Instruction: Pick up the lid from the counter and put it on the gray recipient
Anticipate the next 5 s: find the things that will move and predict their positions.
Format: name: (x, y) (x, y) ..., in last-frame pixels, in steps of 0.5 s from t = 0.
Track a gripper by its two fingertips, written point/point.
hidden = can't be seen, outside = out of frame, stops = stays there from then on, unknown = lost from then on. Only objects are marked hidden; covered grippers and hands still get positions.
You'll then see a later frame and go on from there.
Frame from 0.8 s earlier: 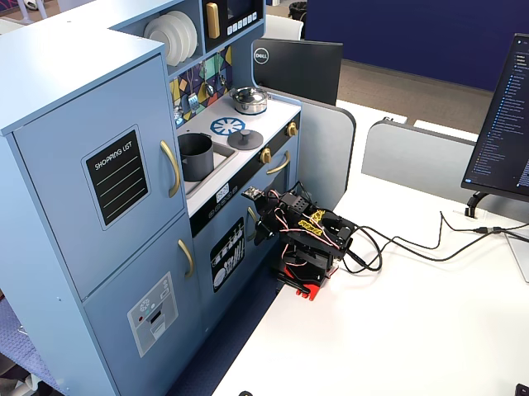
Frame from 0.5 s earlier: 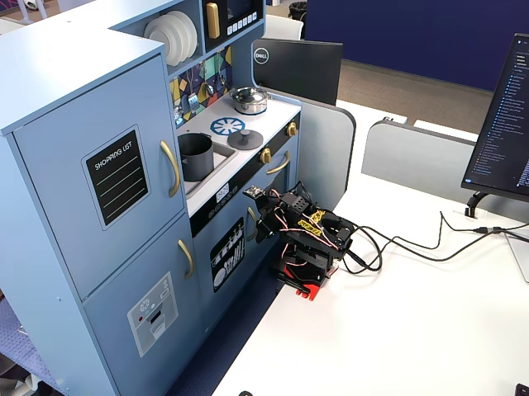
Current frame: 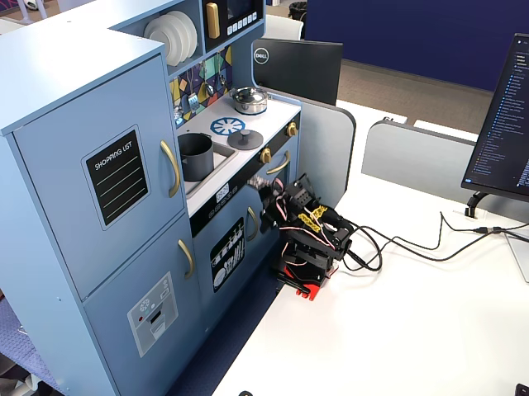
gray pot lid: (246, 139) (246, 139) (246, 139) (246, 139) (246, 139) (246, 139) (234, 128) (212, 121) (199, 126) (192, 135) (193, 139)
black robot gripper: (260, 233)/(263, 232) (262, 176)/(266, 175) (239, 139)/(246, 134) (234, 138)/(246, 131) (232, 136)/(245, 130) (236, 136)/(244, 130) (226, 124)/(232, 119) (204, 117)/(210, 112) (190, 123)/(196, 117) (182, 134)/(187, 125) (181, 138)/(186, 130)

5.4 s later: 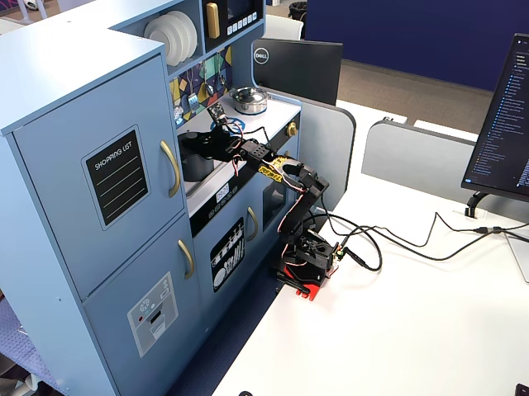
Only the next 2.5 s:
black robot gripper: (181, 142)/(185, 134) (179, 146)/(186, 134) (219, 164)/(226, 154) (241, 220)/(245, 214) (252, 242)/(255, 240) (255, 245)/(257, 243)

